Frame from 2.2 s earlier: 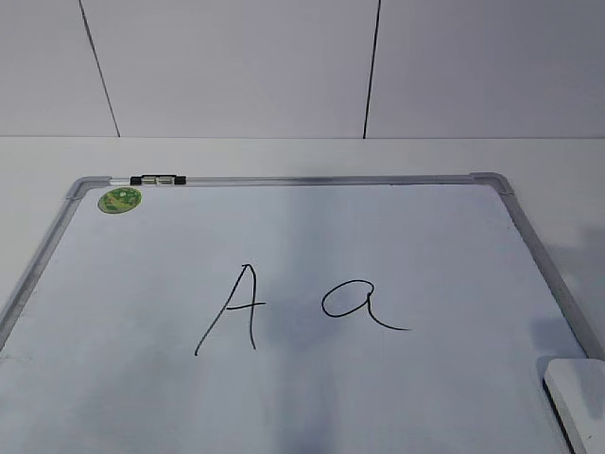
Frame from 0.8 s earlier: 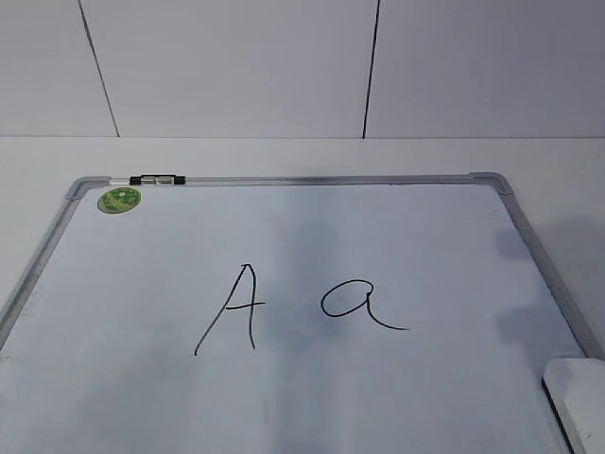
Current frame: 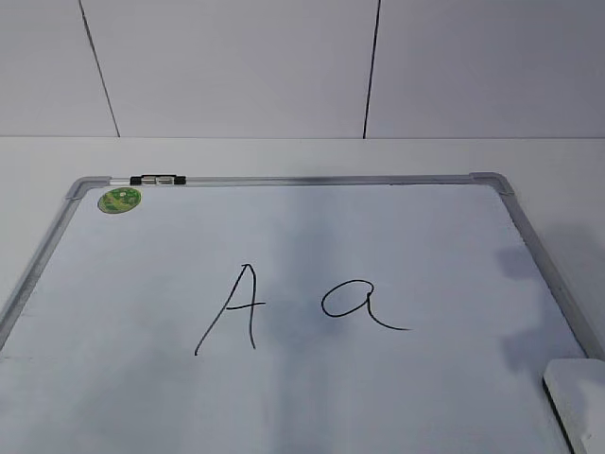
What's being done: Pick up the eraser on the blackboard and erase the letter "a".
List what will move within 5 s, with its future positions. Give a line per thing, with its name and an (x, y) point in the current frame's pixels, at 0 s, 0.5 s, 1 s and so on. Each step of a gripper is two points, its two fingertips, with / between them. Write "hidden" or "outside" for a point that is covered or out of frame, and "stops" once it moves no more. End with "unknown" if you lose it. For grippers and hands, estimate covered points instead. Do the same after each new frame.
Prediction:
robot's right gripper: outside outside outside outside (595, 446)/outside (583, 445)/outside (576, 445)/outside (580, 439)/outside (585, 446)/outside outside outside

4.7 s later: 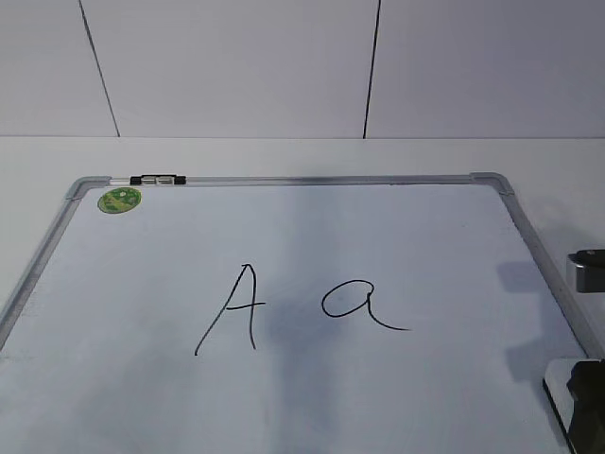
white whiteboard eraser: (602, 428) (602, 428) (602, 428) (601, 428) (601, 426) (603, 408) (603, 379) (603, 369) stops
robot's right gripper: (586, 452)/outside outside outside outside (573, 452)/outside (577, 427)/outside outside outside stops

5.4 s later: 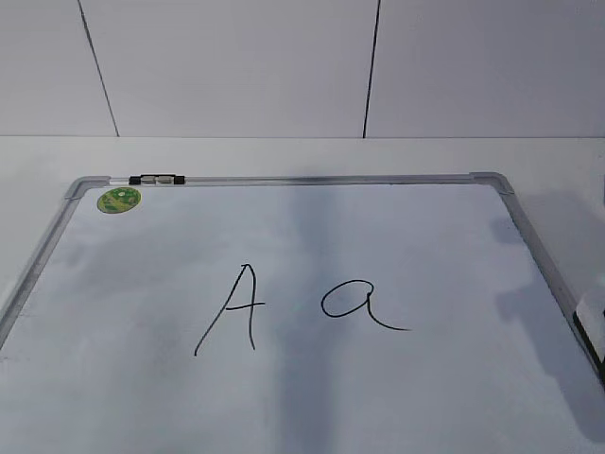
white whiteboard eraser: (603, 371) (603, 371) (603, 371) (603, 371) (603, 370) (603, 364) (603, 359) (548, 310) (414, 292) (369, 296) (355, 313)
robot's left gripper: outside outside/(23, 265) (15, 272)/(36, 272) (21, 276)/(37, 276) (25, 279)/(39, 279) (34, 278)/(36, 278) stops
robot's right gripper: outside outside outside outside outside outside outside (519, 323)/(576, 303) (388, 301)/(435, 278) (342, 305)/(384, 282) (328, 327)/(367, 298)

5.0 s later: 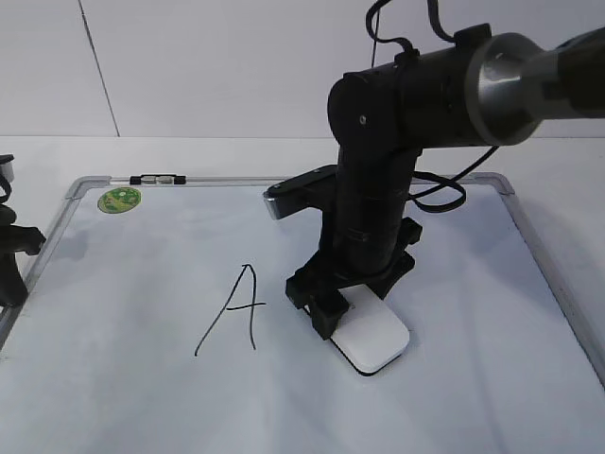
white whiteboard eraser: (354, 315) (392, 283) (354, 309) (362, 299) (396, 274) (365, 310) (356, 323) (423, 283) (471, 239) (530, 236) (532, 275)
robot's right gripper: (330, 326)/(369, 297) (376, 290)/(416, 269) (323, 323)/(361, 295) (323, 321)/(361, 293) (379, 283)/(419, 265) (333, 334)/(372, 304) (337, 336)/(376, 306) (400, 301)/(442, 280) (432, 225)/(481, 204) (520, 235)/(576, 224) (499, 284)/(551, 277)

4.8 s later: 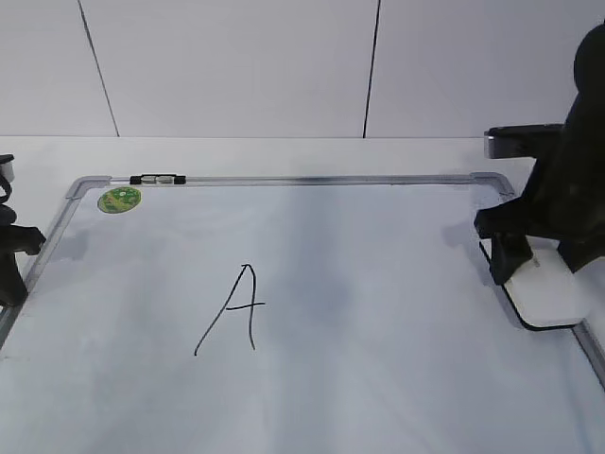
robot's left gripper: (34, 279)/(35, 279) (34, 279)/(36, 279) (28, 280)/(39, 279) (25, 279)/(41, 279) (24, 279)/(41, 279) (7, 214)/(39, 214) outside outside stops
robot's right gripper: (509, 280)/(562, 272) (505, 285)/(557, 279) (509, 284)/(561, 279) (507, 282)/(562, 276) (525, 247)/(583, 241) (603, 141)/outside outside outside stops

